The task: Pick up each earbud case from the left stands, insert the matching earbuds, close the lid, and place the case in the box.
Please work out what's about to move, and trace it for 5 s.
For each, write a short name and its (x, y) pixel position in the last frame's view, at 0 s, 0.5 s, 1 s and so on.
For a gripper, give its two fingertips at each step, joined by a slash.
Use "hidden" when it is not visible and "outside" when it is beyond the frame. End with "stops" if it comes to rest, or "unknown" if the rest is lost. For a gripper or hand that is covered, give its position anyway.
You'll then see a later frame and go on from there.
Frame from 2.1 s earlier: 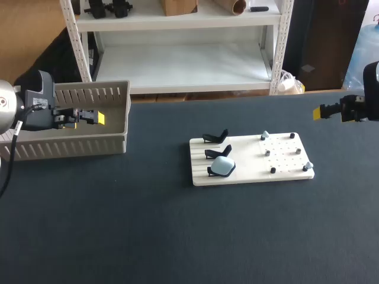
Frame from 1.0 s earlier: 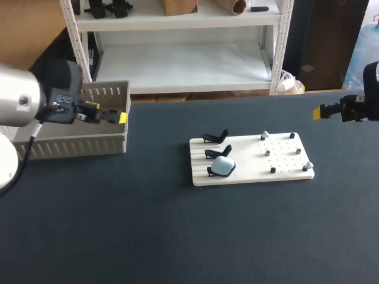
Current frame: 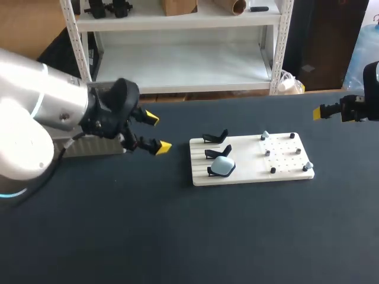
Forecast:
light blue earbud case: (223, 166) (223, 166) (223, 166) (223, 166) (223, 166) (223, 166) (223, 166) (223, 166) (223, 166) (222, 159) (221, 148)
robot's left gripper: (157, 123)/(168, 148) (178, 140)/(183, 169) (196, 142)/(197, 169) (208, 152)/(209, 167) (211, 157)/(212, 171) (214, 159)/(215, 171) (216, 160)/(217, 171) (218, 161)/(219, 172) (219, 162)/(220, 172) (219, 159)/(219, 165) (222, 142)/(222, 149)

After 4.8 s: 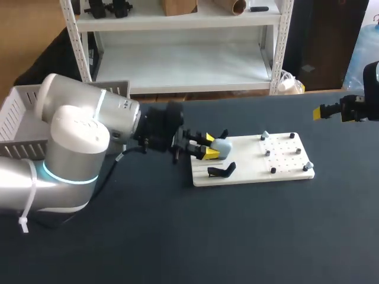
light blue earbud case: (220, 149) (223, 146) (226, 144) (230, 143) (234, 144) stops
robot's left gripper: (218, 145)/(218, 152) (222, 142)/(222, 150) (222, 142)/(222, 150) (231, 139)/(231, 147) (232, 142)/(232, 150) (230, 146)/(231, 154) stops
robot's right gripper: (316, 116)/(342, 118) (316, 116)/(342, 118) (316, 116)/(342, 119) (303, 124)/(328, 121) (297, 147)/(321, 140) (275, 164)/(299, 154) (251, 169)/(276, 158) (236, 163)/(261, 154) (236, 158)/(261, 150) (235, 154)/(262, 147) (235, 139)/(261, 132)

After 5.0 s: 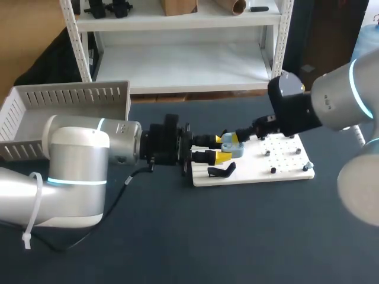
robot's right gripper: (235, 139)/(261, 132) (269, 132)/(294, 117) (303, 149)/(332, 132) (303, 162)/(326, 147) (306, 167)/(321, 158) (307, 172)/(319, 164) (306, 168)/(318, 161) (308, 171)/(319, 164) (309, 171)/(319, 166) (309, 172)/(317, 167) (314, 166)/(314, 166)

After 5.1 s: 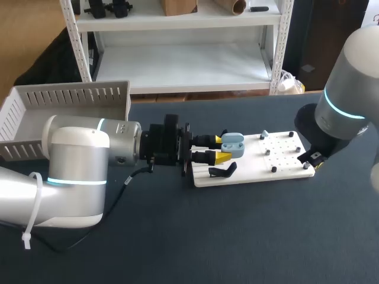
robot's right gripper: (315, 165)/(315, 165) (313, 166)/(321, 160) (303, 171)/(320, 157) (305, 168)/(317, 159) (306, 168)/(317, 160) (307, 168)/(316, 162) (309, 167)/(314, 163) (315, 155)/(319, 151) (294, 153)/(299, 148) (273, 161)/(279, 156) (270, 160)/(276, 155)

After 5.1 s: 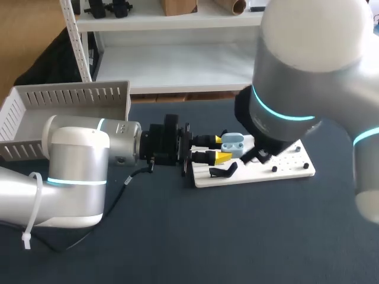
light blue earbud: hidden (253, 141) (249, 138) (246, 138) (243, 138) (240, 138) (237, 139) (237, 139) (238, 140) (238, 141) (238, 144)
robot's right gripper: (266, 156)/(272, 152) (251, 144)/(258, 142) (247, 141)/(255, 140) (248, 144)/(256, 145) (242, 139)/(250, 139) (237, 140)/(245, 141) (239, 140)/(246, 140) (236, 142)/(243, 143) (238, 143)/(245, 143) (238, 144)/(245, 144) (235, 144)/(246, 145)

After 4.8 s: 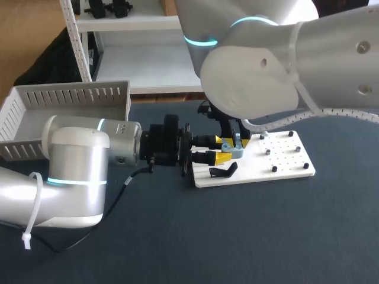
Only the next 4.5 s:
robot's right gripper: (238, 145)/(245, 146) (235, 135)/(246, 136) (258, 110)/(271, 113) (270, 101)/(286, 105) (269, 117)/(284, 121) (264, 125)/(279, 130) (260, 133)/(275, 137) (260, 134)/(273, 138) stops

